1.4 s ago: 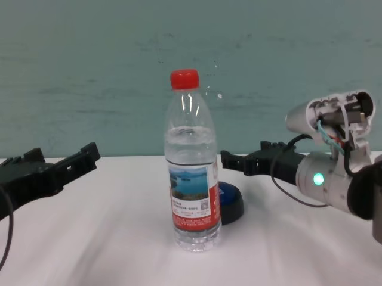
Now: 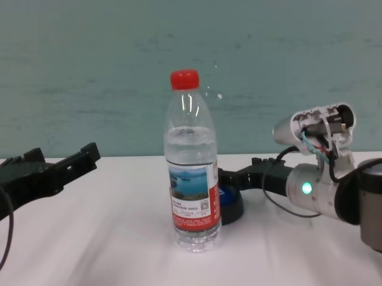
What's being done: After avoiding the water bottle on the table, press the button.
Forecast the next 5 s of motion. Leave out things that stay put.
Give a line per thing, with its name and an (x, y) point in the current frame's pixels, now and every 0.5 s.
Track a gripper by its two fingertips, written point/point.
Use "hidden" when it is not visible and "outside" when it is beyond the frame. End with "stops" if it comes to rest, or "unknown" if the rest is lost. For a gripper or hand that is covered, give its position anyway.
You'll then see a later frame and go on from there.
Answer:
robot's right gripper: (208, 171)/(244, 163) (209, 166)/(245, 158) (214, 148)/(252, 139) (231, 139)/(272, 131) (246, 139)/(290, 131) (245, 144)/(292, 135) (243, 154)/(292, 144) (244, 162)/(295, 152) (241, 169)/(292, 159) stops

